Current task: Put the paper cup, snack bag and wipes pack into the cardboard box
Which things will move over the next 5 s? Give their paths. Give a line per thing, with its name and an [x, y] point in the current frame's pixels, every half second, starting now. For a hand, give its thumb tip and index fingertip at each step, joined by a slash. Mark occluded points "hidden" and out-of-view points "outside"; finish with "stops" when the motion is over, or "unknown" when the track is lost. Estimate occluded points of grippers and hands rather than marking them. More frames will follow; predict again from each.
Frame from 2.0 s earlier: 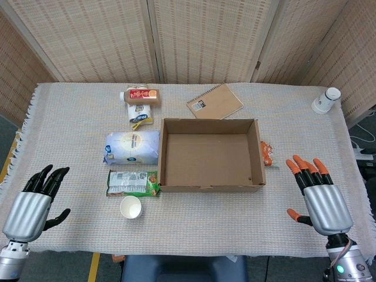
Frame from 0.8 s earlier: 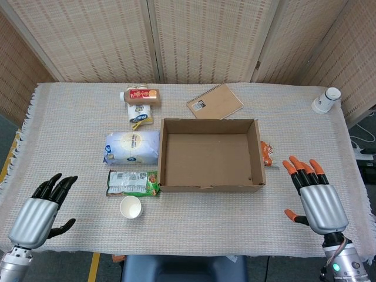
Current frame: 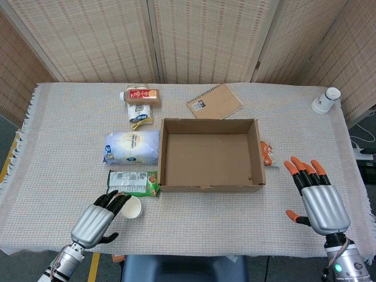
white paper cup: [132, 208] [132, 208] [132, 208] [132, 208] [132, 208] [131, 210] [126, 207] [130, 191] [154, 178] [187, 170] [200, 168]
left robot hand: [117, 234]/[130, 196] [119, 224]/[131, 187] [120, 223]/[131, 187] [122, 226]/[132, 190] [128, 225]/[139, 190] [130, 222]/[138, 197] [126, 218]/[133, 194] [127, 201]/[137, 175] [149, 189]/[162, 162] [182, 180]/[195, 153] [187, 175]/[206, 137]
right robot hand: [287, 211]/[285, 162] [288, 210]/[286, 161] [288, 209]/[287, 160] [288, 209]/[287, 160] [288, 209]/[288, 159] [289, 208]/[289, 158] [290, 208]/[289, 158] [290, 208]/[289, 158] [291, 207]/[291, 157] [293, 206]/[294, 156] [294, 206]/[296, 155]

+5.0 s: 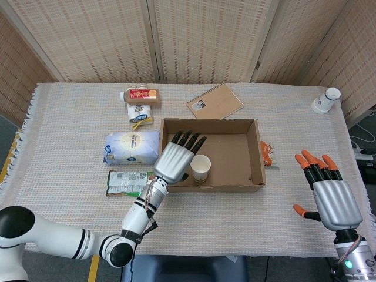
green snack bag: [133, 183] [133, 183] [133, 183] [133, 183] [133, 183] [133, 183] [131, 182] [125, 178] [156, 167] [188, 163] [189, 166]
left robot hand: [187, 175]/[206, 137] [147, 166]/[161, 125] [122, 194]/[133, 159] [115, 203]/[125, 172] [122, 199]/[130, 168] [127, 198]/[134, 169] [123, 194]/[129, 174] [113, 189]/[119, 170] [140, 177]/[149, 155] [174, 169]/[186, 143] [172, 161]/[185, 128]

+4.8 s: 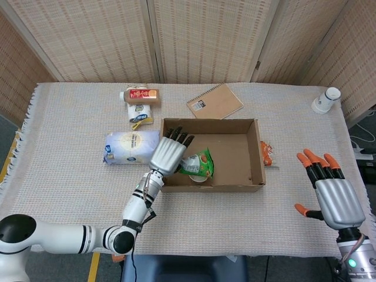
white paper cup: [198, 173] hidden hidden hidden hidden hidden hidden hidden [204, 176] [210, 176] [210, 176]
green snack bag: [190, 164] [187, 169] [187, 169] [187, 169] [187, 169] [187, 169] [187, 169] [187, 170] [187, 172] stops
pale blue wipes pack: [132, 147] [132, 147] [132, 147] [132, 147] [132, 147] [126, 138] [126, 119] [177, 140] [211, 151] [214, 147] [213, 147]
left robot hand: [180, 167]/[193, 136] [159, 153]/[173, 116] [138, 157]/[148, 123] [122, 161]/[129, 128] [121, 160]/[126, 131] [112, 152]/[115, 125] [108, 137]/[112, 103] [155, 156]/[164, 123] [185, 164]/[198, 129] [178, 154]/[193, 115] [131, 151]/[139, 111]

